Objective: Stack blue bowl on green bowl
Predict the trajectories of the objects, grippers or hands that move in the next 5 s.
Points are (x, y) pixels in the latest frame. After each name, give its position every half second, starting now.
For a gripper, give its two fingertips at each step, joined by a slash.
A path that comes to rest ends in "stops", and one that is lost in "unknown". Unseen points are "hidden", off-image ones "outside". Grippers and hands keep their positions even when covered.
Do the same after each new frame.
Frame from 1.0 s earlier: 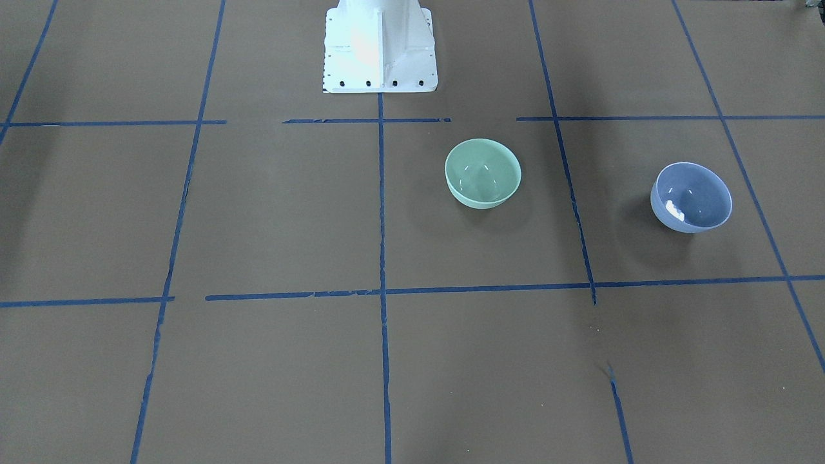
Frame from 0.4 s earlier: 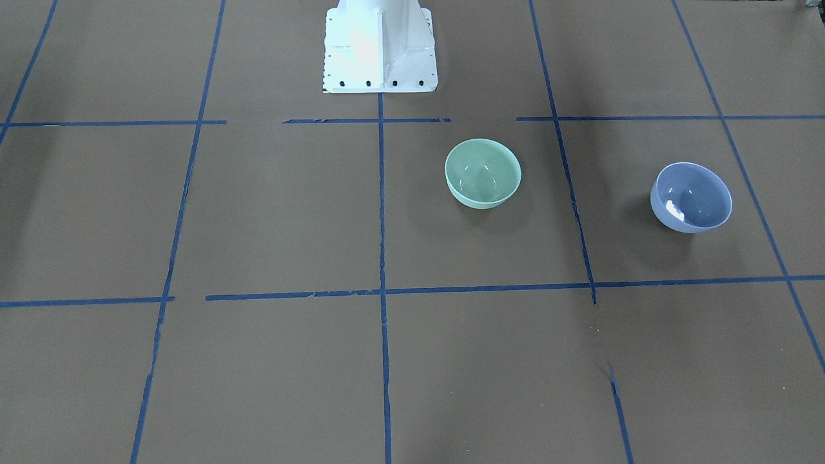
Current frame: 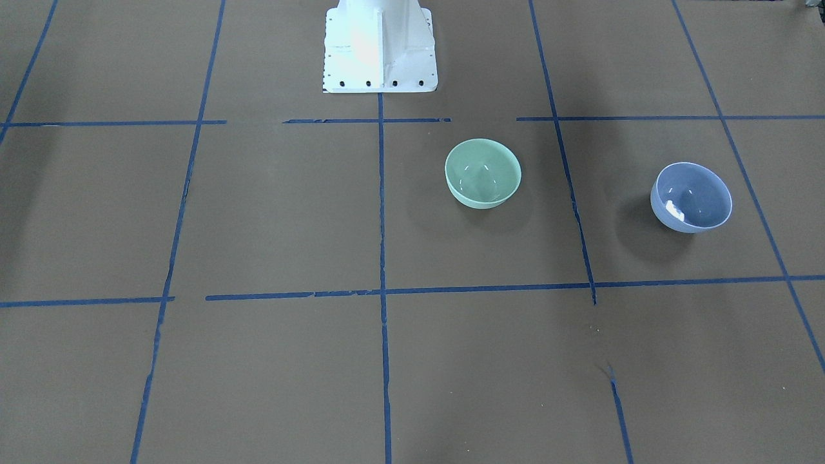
blue bowl: (691, 197) (691, 197) (691, 197) (690, 195) (689, 193) (638, 177) (573, 157) (526, 152) (496, 162) (483, 165) (484, 162)
robot's left gripper: outside (810, 178)/(763, 173) (764, 194)/(723, 192) (739, 196)/(709, 195) (722, 195)/(720, 195) (712, 170)/(710, 170) (630, 148)/(628, 148) (544, 144)/(542, 144) (516, 156)/(514, 157) stops

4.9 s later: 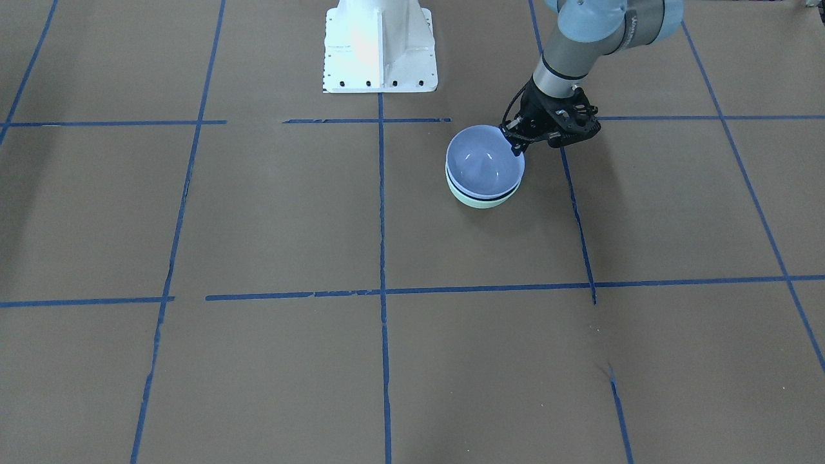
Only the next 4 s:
robot's left gripper: (517, 154)/(515, 155) (513, 155)/(511, 156) (519, 155)/(505, 159) (568, 151)/(527, 156) (709, 161)/(661, 155) outside/(799, 135) outside stops

